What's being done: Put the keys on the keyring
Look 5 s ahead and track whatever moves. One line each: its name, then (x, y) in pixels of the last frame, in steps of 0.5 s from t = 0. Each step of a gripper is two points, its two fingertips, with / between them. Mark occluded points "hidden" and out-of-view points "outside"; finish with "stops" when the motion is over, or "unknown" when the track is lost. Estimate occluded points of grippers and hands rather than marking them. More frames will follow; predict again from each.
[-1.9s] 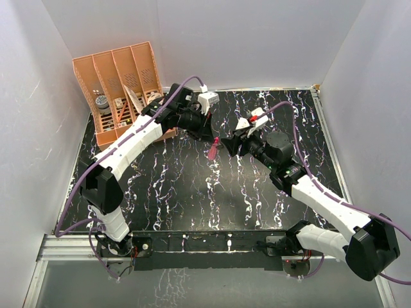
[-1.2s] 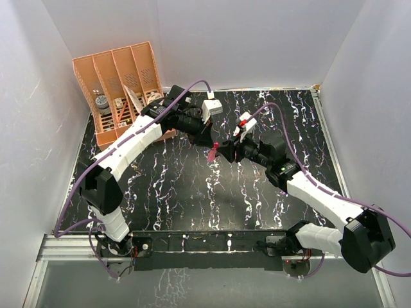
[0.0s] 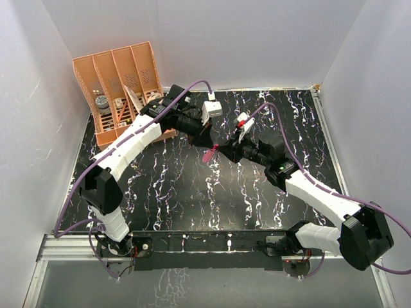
keyring with pink strap: (209, 153) (210, 149) (211, 142) (210, 130) (211, 124) (211, 123) (206, 121) (206, 120) (209, 122) (204, 120) (205, 120)
black-headed key: hidden hidden (219, 147) (216, 138) (213, 135) stops
robot's left gripper: (214, 147)/(214, 147) (213, 142)/(214, 145) (201, 136)/(203, 139) (202, 123)/(206, 125) (206, 123)/(209, 125) (207, 124)/(210, 126) (207, 123)/(210, 125) (205, 123)/(208, 124) (207, 123)/(210, 125) stops
robot's right gripper: (216, 147)/(217, 146) (218, 144)/(219, 143) (220, 139)/(221, 139) (218, 128)/(219, 128) (215, 126)/(216, 125) stops

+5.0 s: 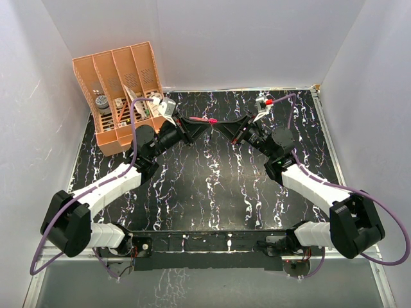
keyring with pink strap: (205, 120) (207, 121) (211, 133) (212, 136) (212, 135) (211, 136) (211, 137) (211, 137) (213, 136) (213, 138) (215, 141)
black-headed key: (211, 133) (211, 133) (209, 135) (208, 137) (207, 139) hidden hidden hidden hidden (213, 139) (215, 142)
robot's left gripper: (210, 123)/(210, 124) (210, 123)/(210, 123) (207, 123)/(207, 124) (207, 123)/(207, 123) (209, 125)/(209, 125) (210, 126)/(210, 126) (210, 126)/(210, 126) (210, 126)/(210, 127) (208, 130)/(209, 130) (211, 131)/(212, 131) (212, 135)/(213, 135)
robot's right gripper: (213, 124)/(214, 123) (213, 123)/(214, 123) (221, 121)/(224, 119) (220, 129)/(224, 127) (216, 133)/(220, 131) (213, 133)/(215, 132) (210, 132)/(212, 132) (211, 130)/(212, 130) (212, 131)/(213, 131) (215, 130)/(216, 130) (218, 131)/(223, 129)

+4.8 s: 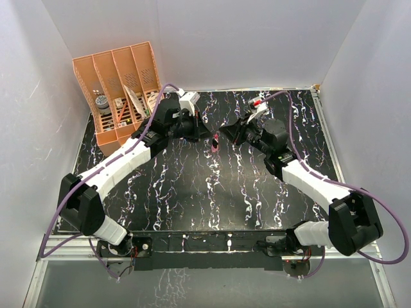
keyring with pink strap: (215, 142) (217, 140) (217, 141) (217, 140) (219, 138) (219, 133) (216, 129) (214, 135) (213, 144) stops
black-headed key: (215, 142) (217, 140) (216, 141) (216, 142) (217, 143) (219, 142) (222, 140) hidden (215, 154) stops
robot's left gripper: (212, 135)/(213, 135) (214, 131)/(215, 131) (214, 134)/(215, 134) (214, 134)/(215, 134) (214, 135)/(214, 135) (212, 138)/(213, 138) (214, 141)/(214, 141) (211, 143)/(212, 143) (211, 147)/(211, 147) (209, 150)/(209, 150) (209, 150)/(210, 150)
robot's right gripper: (219, 128)/(221, 127) (220, 134)/(226, 129) (216, 144)/(222, 139) (212, 147)/(217, 143) (216, 143)/(217, 142) (219, 141)/(221, 141) (221, 139)/(222, 138) (223, 135)/(232, 131) (219, 137)/(226, 131) (215, 146)/(220, 142) (213, 147)/(218, 144)

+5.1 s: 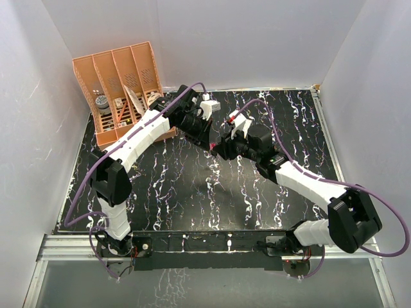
keyring with pink strap: (213, 147) (212, 148) (212, 148) (213, 145) (213, 141) (209, 138) stops
black-headed key: (214, 153) (214, 154) (215, 154) (216, 151) (217, 147) (214, 143) stops
robot's left gripper: (209, 150)/(210, 150) (209, 150)/(210, 151) (210, 150)/(210, 151) (209, 148)/(211, 149) (198, 137)/(207, 141) (196, 127)/(204, 130) (202, 125)/(206, 126) (204, 128)/(208, 129) (206, 130)/(209, 131) (207, 131)/(210, 132) (209, 132)/(211, 132)
robot's right gripper: (213, 147)/(218, 144) (213, 144)/(217, 141) (212, 145)/(216, 142) (214, 142)/(215, 142) (217, 136)/(218, 136) (214, 132)/(215, 132) stops

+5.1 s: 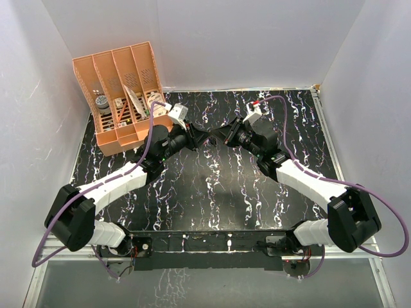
keyring with pink strap: (207, 138) (208, 138) (211, 139) (214, 137) (214, 141) (215, 138) (216, 133) (215, 135) (215, 147) (217, 147) (217, 142)
black-headed key: (213, 141) (211, 140) (207, 140) (213, 136) (214, 140) (214, 141) (214, 142) (218, 141) (218, 151) (217, 151) (219, 146)
robot's left gripper: (209, 132)/(211, 132) (210, 131)/(211, 131) (206, 130)/(206, 131) (211, 129)/(212, 129) (213, 129)/(214, 130) (214, 132)/(215, 132) (213, 132)/(213, 132) (214, 137)/(214, 137) (215, 144)/(215, 144) (215, 144)/(215, 144) (216, 139)/(217, 139)
robot's right gripper: (211, 131)/(212, 131) (211, 130)/(213, 130) (221, 122)/(228, 122) (215, 133)/(222, 130) (211, 138)/(218, 134) (212, 139)/(214, 138) (213, 137)/(215, 136) (219, 136)/(220, 136) (222, 134)/(225, 133) (222, 131)/(228, 128) (217, 138)/(224, 134)

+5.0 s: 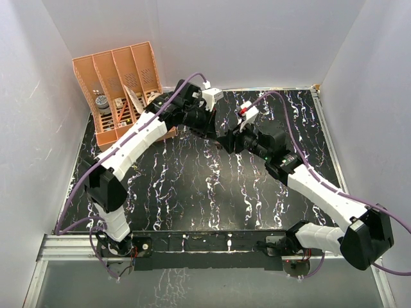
keyring with pink strap: (217, 142) (216, 146) (217, 149) (220, 151) (221, 151) (222, 148) (222, 145) (219, 144) (216, 143) stops
black-headed key: (219, 146) (216, 151) (217, 154) (218, 155) (218, 153) (218, 149) (218, 146) (217, 146) (213, 144) stops
robot's left gripper: (216, 139)/(217, 139) (214, 144)/(214, 144) (215, 146)/(216, 146) (216, 147)/(217, 147) (217, 147)/(218, 147) (216, 146)/(218, 147) (206, 141)/(212, 144) (202, 128)/(209, 132) (205, 126)/(210, 129) (207, 129)/(211, 132) (210, 131)/(212, 132)
robot's right gripper: (217, 138)/(224, 133) (217, 148)/(230, 139) (220, 143)/(226, 139) (219, 143)/(224, 140) (218, 143)/(221, 141) (219, 140)/(220, 139) (221, 136)/(222, 135) (218, 134)/(219, 134) (216, 133)/(217, 132) stops

